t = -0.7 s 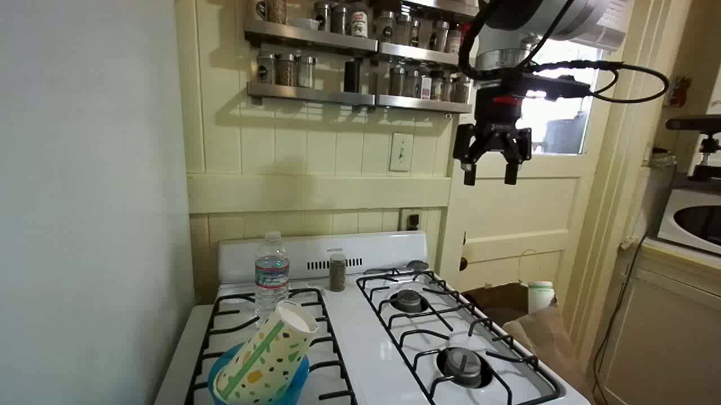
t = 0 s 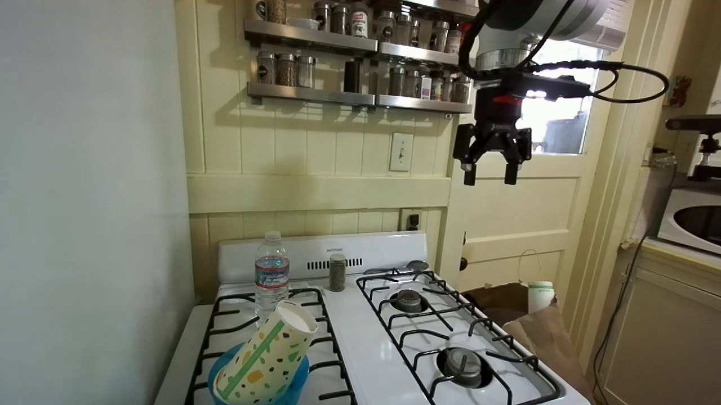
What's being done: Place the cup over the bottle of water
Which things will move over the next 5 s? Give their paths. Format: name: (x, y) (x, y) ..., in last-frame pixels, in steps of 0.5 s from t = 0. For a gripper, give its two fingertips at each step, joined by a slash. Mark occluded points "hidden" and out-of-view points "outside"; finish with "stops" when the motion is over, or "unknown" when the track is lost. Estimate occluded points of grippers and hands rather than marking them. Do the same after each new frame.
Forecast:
gripper: (509, 184)/(472, 186) (509, 184)/(472, 186) (465, 208)/(429, 210) (381, 280)/(341, 294) (346, 319)/(319, 342) (329, 311)/(303, 331) (322, 313)/(291, 329) (316, 329)/(296, 340) (318, 318)/(287, 335) (310, 315)/(279, 330) (305, 314)/(282, 325)

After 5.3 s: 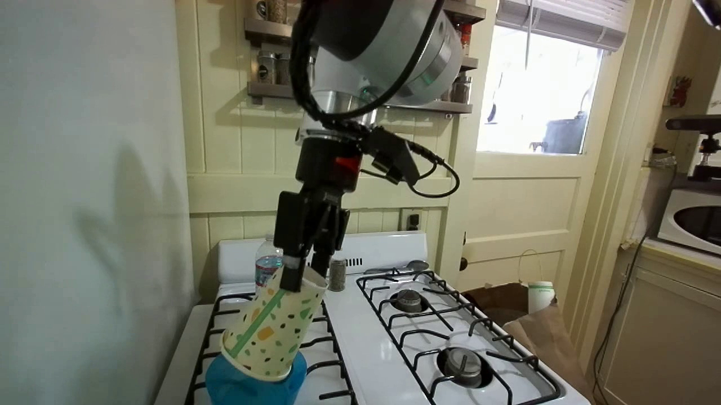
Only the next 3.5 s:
patterned paper cup: (275, 324) (315, 221) (371, 177) (336, 185) (302, 193) (292, 207) (282, 217) (271, 249)
gripper: (315, 285)/(292, 292) (353, 195)/(329, 193) (402, 157)/(378, 155) (382, 175)/(357, 174) (321, 175)/(297, 180) (317, 185)/(296, 193) (307, 193)/(284, 200) (302, 191)/(270, 199)

